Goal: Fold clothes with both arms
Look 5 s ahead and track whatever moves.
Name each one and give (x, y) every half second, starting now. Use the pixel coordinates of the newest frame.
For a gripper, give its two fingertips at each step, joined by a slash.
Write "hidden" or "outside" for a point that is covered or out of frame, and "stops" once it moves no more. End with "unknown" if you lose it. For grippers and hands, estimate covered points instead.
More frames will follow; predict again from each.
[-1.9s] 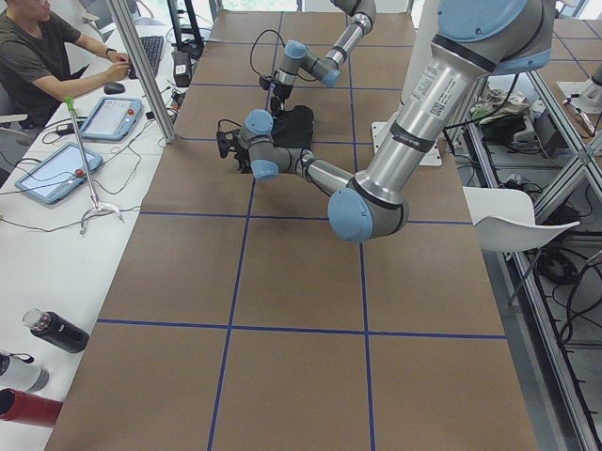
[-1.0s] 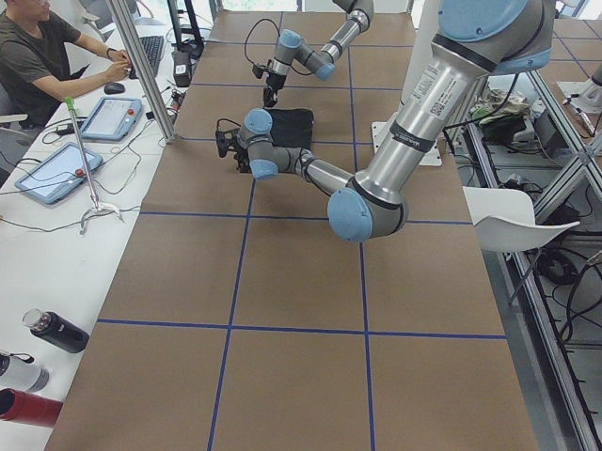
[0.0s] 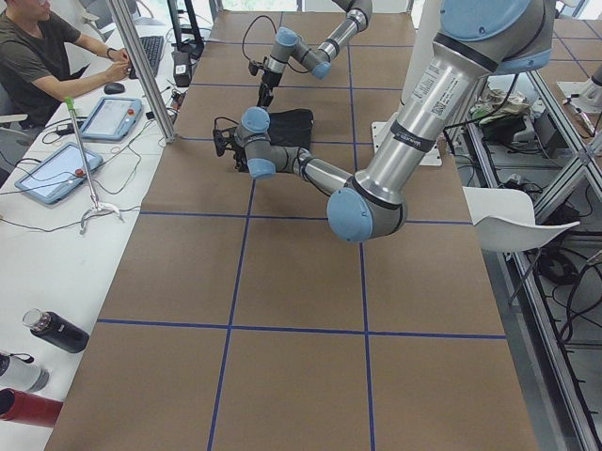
robot's left gripper: (237, 166)/(233, 144) (224, 169)/(221, 146) (206, 181)/(208, 157) (191, 199)/(198, 176) (188, 215)/(197, 191) (186, 229)/(197, 205) (185, 254)/(199, 231) (183, 292)/(205, 268) (226, 327)/(243, 297) (263, 326)/(276, 295) (266, 325)/(278, 293)
robot's right gripper: (261, 112)/(259, 107) (254, 93)/(253, 84) (253, 58)/(253, 49) (263, 38)/(263, 29) (267, 27)/(270, 18) (276, 12)/(275, 2) (289, 8)/outside (297, 10)/(296, 2) (302, 13)/(302, 6) stops

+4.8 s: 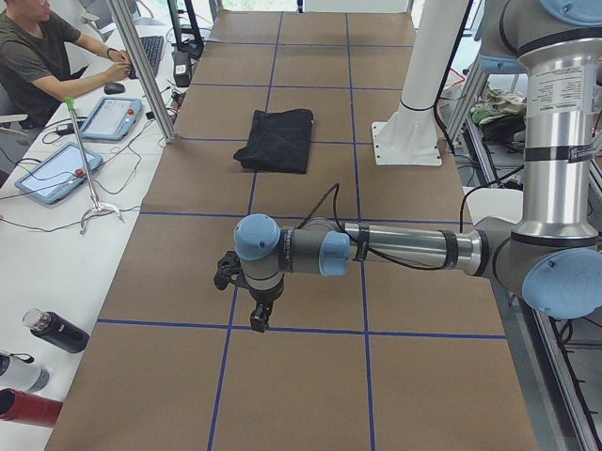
robot's left gripper: (265, 324)/(277, 293) (262, 321)/(274, 289) (260, 320)/(272, 289) (260, 322)/(272, 290) (252, 316)/(265, 284) stops

